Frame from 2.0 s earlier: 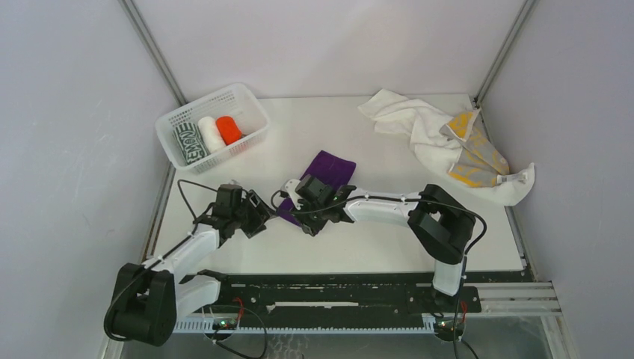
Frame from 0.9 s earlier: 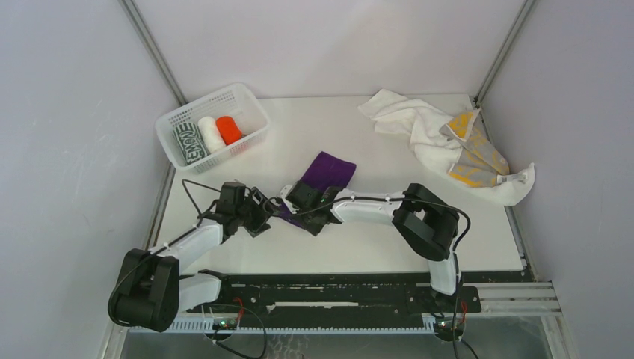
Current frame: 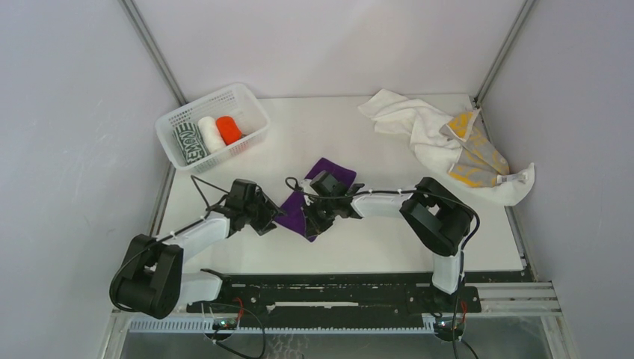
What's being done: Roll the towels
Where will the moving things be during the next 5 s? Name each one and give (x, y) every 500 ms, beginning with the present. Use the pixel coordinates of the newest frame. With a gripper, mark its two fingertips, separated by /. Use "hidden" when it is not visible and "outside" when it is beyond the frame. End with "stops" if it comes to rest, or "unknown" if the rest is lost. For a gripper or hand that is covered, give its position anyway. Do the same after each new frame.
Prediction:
robot's left gripper: (275, 225)/(285, 214) (276, 224)/(284, 214) (274, 224)/(277, 221) (273, 224)/(273, 224) stops
robot's right gripper: (306, 236)/(307, 236) (304, 238)/(304, 238) (304, 238)/(304, 237) (298, 241)/(305, 234) (292, 244)/(297, 234) (297, 248)/(301, 238) (300, 249)/(305, 238) (302, 252)/(306, 242) (299, 251)/(303, 242) (302, 253)/(306, 244) (306, 245)/(306, 245)

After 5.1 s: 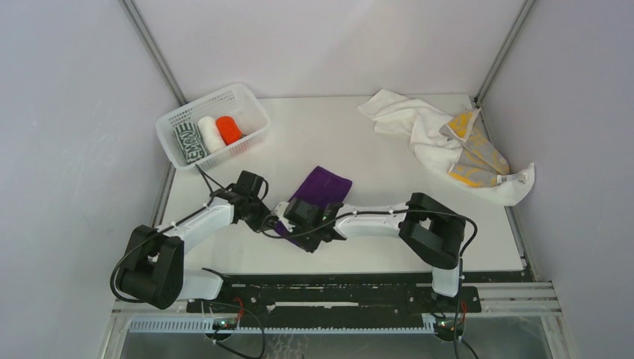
robot's left gripper: (274, 226)/(274, 226) (272, 225)/(276, 221) (265, 227)/(279, 213) (266, 240)/(277, 225) (272, 237)/(280, 224) (277, 232)/(283, 222) stops
robot's right gripper: (305, 246)/(305, 245) (304, 246)/(304, 246) (310, 248)/(310, 248) (311, 244)/(311, 244) (310, 244)/(310, 244) (310, 243)/(310, 243) (309, 243)/(310, 244) (306, 237)/(313, 234) (302, 246)/(306, 241) stops

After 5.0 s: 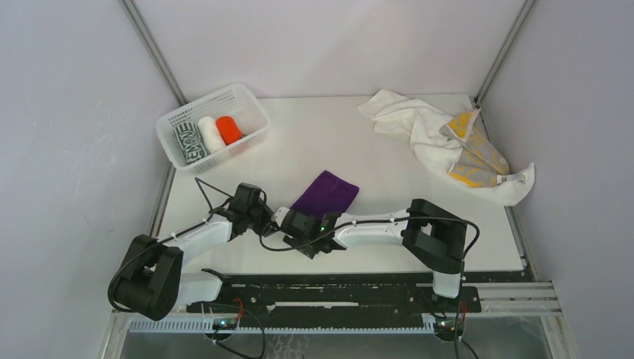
purple towel: (317, 208) (317, 208) (313, 217) (314, 220) stops
robot's left gripper: (280, 228)/(284, 224) (278, 229)/(282, 224) (260, 232)/(274, 218) (267, 239)/(280, 223) (277, 236)/(286, 225) (282, 229)/(282, 229) (276, 234)/(276, 234) (275, 236)/(275, 236) (272, 235)/(276, 232) (263, 231)/(278, 217) (272, 238)/(285, 224)
robot's right gripper: (307, 249)/(311, 241) (310, 243)/(311, 242) (305, 251)/(305, 250) (309, 250)/(309, 250) (308, 247)/(308, 247) (305, 245)/(308, 245) (297, 258)/(305, 244) (301, 262)/(306, 248) (302, 256)/(303, 255) (306, 255)/(306, 255) (307, 250)/(308, 250)

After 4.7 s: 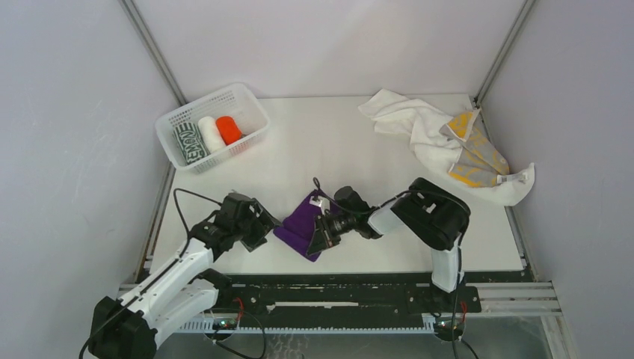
purple towel: (311, 224) (314, 223) (316, 224) (318, 223) (319, 220) (320, 219) (323, 220) (326, 222) (330, 224) stops
robot's left gripper: (266, 238)/(280, 223) (276, 236)/(287, 223) (285, 234)/(290, 229) (285, 233)/(290, 228) (285, 232)/(291, 228) (286, 232)/(291, 228) (279, 232)/(289, 224) (278, 230)/(292, 216) (294, 229)/(307, 216) (300, 228)/(312, 216) (305, 220)/(316, 208)
robot's right gripper: (307, 253)/(307, 253) (307, 248)/(308, 249) (310, 249)/(310, 250) (304, 247)/(316, 237) (301, 254)/(311, 235) (309, 258)/(314, 246) (315, 252)/(317, 248) (323, 249)/(324, 248) (328, 245)/(329, 245) (332, 242)/(333, 243) (333, 241)/(333, 242)

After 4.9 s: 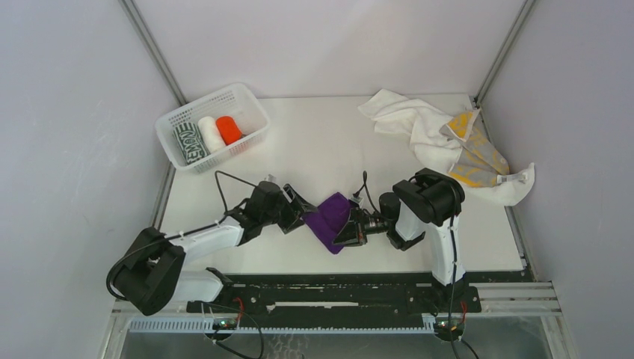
purple towel: (333, 222) (334, 222) (336, 222) (338, 222) (339, 220) (337, 220) (310, 230) (308, 230) (309, 231) stops
robot's left gripper: (304, 221)/(316, 209) (310, 225)/(317, 218) (311, 224)/(318, 219) (311, 224)/(318, 219) (311, 224)/(318, 219) (308, 225)/(315, 220) (279, 234)/(292, 223) (268, 239)/(283, 224) (281, 235)/(294, 220) (288, 233)/(299, 222) (290, 232)/(301, 221)
robot's right gripper: (333, 241)/(333, 242) (333, 241)/(333, 242) (328, 235)/(337, 237) (322, 239)/(338, 226) (326, 251)/(335, 238) (329, 246)/(333, 239) (307, 251)/(309, 248) (305, 247)/(306, 247) (308, 245)/(309, 246) (310, 243)/(313, 244) (307, 241)/(322, 229)

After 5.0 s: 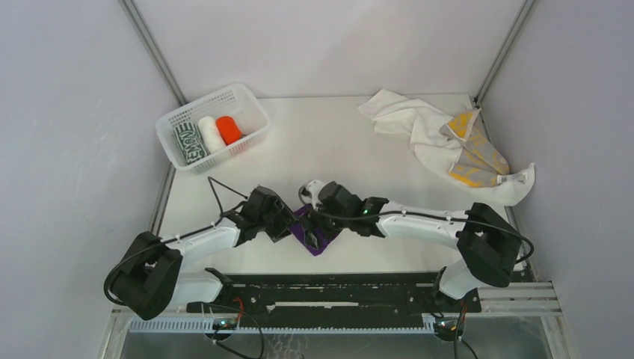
purple towel: (314, 229) (310, 228) (308, 227) (307, 228) (305, 231) (303, 234) (303, 234) (302, 233) (301, 232) (298, 233) (296, 234)
robot's left gripper: (290, 231)/(301, 221) (292, 231)/(303, 220) (291, 231)/(304, 217) (272, 232)/(285, 214) (279, 237)/(289, 218) (287, 236)/(295, 222) (288, 235)/(296, 224) (287, 235)/(295, 224) (286, 235)/(297, 222) (280, 237)/(293, 220) (287, 241)/(300, 226)
robot's right gripper: (306, 242)/(321, 229) (307, 253)/(318, 234) (313, 246)/(318, 236) (307, 244)/(311, 238) (306, 245)/(308, 243) (306, 245)/(308, 246) (306, 246)/(319, 233) (304, 256)/(315, 232) (313, 250)/(317, 237) (308, 248)/(312, 238) (303, 250)/(308, 241)

